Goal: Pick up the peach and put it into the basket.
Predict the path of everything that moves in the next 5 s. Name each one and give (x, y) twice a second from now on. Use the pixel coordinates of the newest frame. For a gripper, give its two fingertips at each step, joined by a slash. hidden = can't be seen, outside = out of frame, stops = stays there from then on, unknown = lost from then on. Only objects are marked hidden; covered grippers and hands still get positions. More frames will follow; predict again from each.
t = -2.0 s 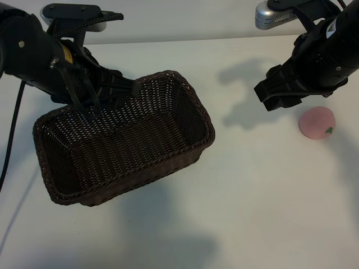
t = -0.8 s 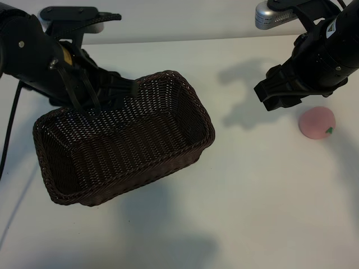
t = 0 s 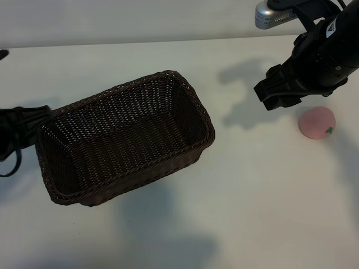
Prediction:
dark brown wicker basket: (124, 138) (124, 138) (124, 138) (127, 137) (130, 136) (145, 132) (155, 132) (160, 120) (164, 103) (183, 92) (199, 102)
robot's left gripper: outside/(26, 134) (13, 162)/(42, 148) (38, 172)/(65, 159) (47, 173)/(73, 161) (58, 168)/(70, 162) (74, 163)/(82, 159) (90, 154)/(98, 151) (83, 135)/(90, 131) (89, 119)/(96, 116) (116, 96)/(122, 94) (135, 107)/(141, 105)

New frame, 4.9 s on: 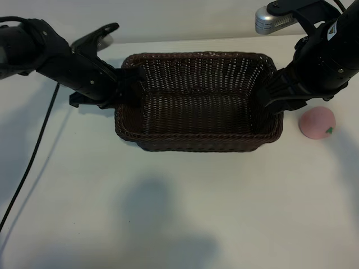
robot's left gripper: (134, 105)/(141, 103) (137, 110)/(143, 108) (127, 103)/(151, 94) (84, 79)/(112, 75) outside/(7, 73) outside outside outside outside outside outside
robot's right gripper: (272, 108)/(296, 98) (273, 110)/(297, 100) (273, 111)/(297, 100) (273, 111)/(297, 100) (273, 111)/(297, 100) (273, 111)/(297, 100) (273, 111)/(297, 100) (273, 111)/(297, 100) (273, 110)/(297, 100) (272, 108)/(296, 98) (276, 102)/(300, 90)

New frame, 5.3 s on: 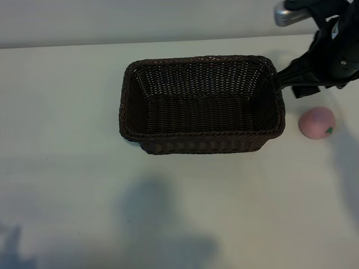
pink peach: (317, 123) (317, 123) (317, 123) (324, 120) (346, 96) (345, 71) (305, 71) (246, 89) (220, 108) (214, 117) (210, 121)
robot's right gripper: (296, 93)/(322, 85) (309, 98)/(334, 92) (304, 118)/(327, 113) (320, 124)/(324, 123) (351, 86)/(353, 86) outside (307, 61)/(310, 61) (244, 79)/(246, 78) (215, 100)/(217, 99) (207, 100)/(219, 95) (192, 45)/(219, 35)

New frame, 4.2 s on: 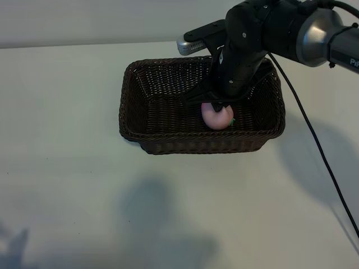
pink peach: (217, 115) (213, 118) (209, 122) (206, 125) stops
robot's right gripper: (215, 107)/(217, 106) (200, 92)/(222, 83) (212, 10)/(241, 1) outside outside outside outside outside outside outside outside

